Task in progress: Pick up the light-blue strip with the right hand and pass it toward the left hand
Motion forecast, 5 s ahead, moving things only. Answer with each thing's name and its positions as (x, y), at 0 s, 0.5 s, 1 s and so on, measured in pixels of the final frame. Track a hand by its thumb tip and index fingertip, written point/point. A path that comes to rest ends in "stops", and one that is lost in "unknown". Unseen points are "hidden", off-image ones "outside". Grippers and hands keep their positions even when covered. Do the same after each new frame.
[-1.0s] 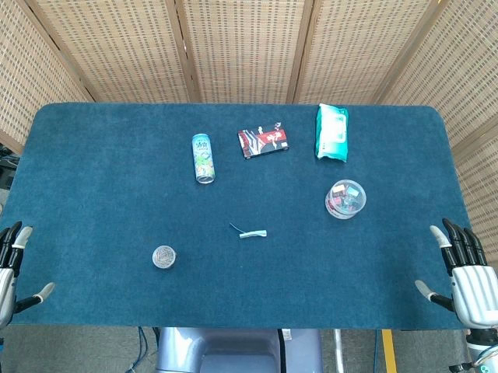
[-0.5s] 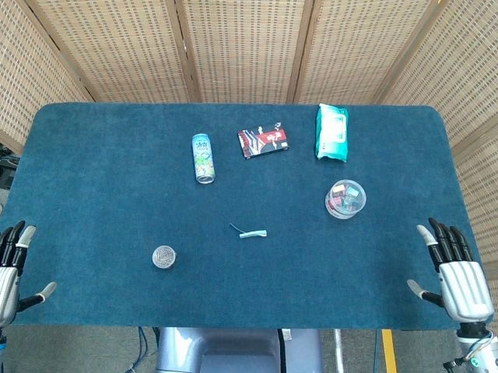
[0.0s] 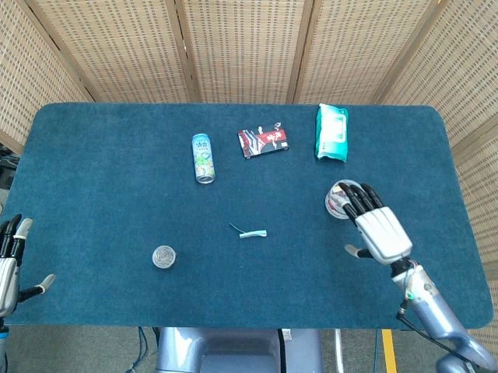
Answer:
light-blue strip: (253, 234) (253, 234) (253, 234) (253, 234) (253, 234) (253, 236) (251, 235) (247, 226) (248, 216) stops
thin light-blue paper slip: (237, 228) (237, 228) (237, 228) (237, 228) (237, 229) (237, 233) (233, 233) (228, 224) (229, 214) (229, 212) (231, 211)
left robot hand: (54, 276)/(30, 220) (54, 268)/(30, 211) (52, 266)/(30, 209) (53, 266)/(31, 210) (53, 266)/(32, 209) (52, 266)/(31, 210) (59, 255)/(42, 199) (113, 229)/(113, 184) (182, 221)/(192, 190) (218, 218)/(223, 199) (227, 212)/(230, 202)
right robot hand: (346, 247)/(333, 196) (284, 225)/(275, 200) (271, 229)/(265, 212) (268, 239)/(261, 224) (264, 240)/(259, 227) (263, 238)/(260, 230) (261, 234)/(258, 228) (259, 226)/(256, 220) (260, 216)/(258, 210) stops

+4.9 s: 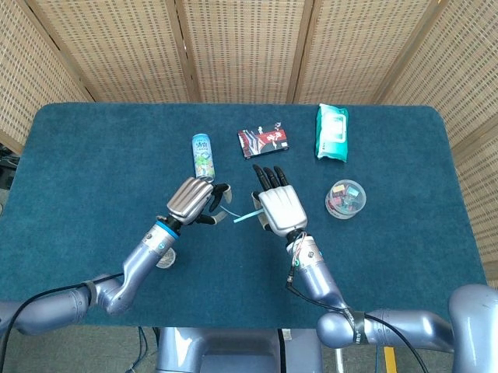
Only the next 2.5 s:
light-blue strip: (249, 215) (251, 214) (254, 212) (261, 211) (284, 207) (282, 210)
thin light-blue paper slip: (230, 211) (234, 210) (232, 207) (227, 206) (171, 193) (173, 185)
left robot hand: (226, 212)/(229, 201) (231, 212)/(233, 204) (229, 209)/(230, 204) (223, 207)/(224, 202) (167, 195)/(168, 190) (146, 204)/(149, 151)
right robot hand: (260, 214)/(258, 208) (262, 214)/(261, 207) (266, 212)/(265, 206) (273, 211)/(272, 204) (295, 207)/(293, 201) (303, 214)/(295, 164)

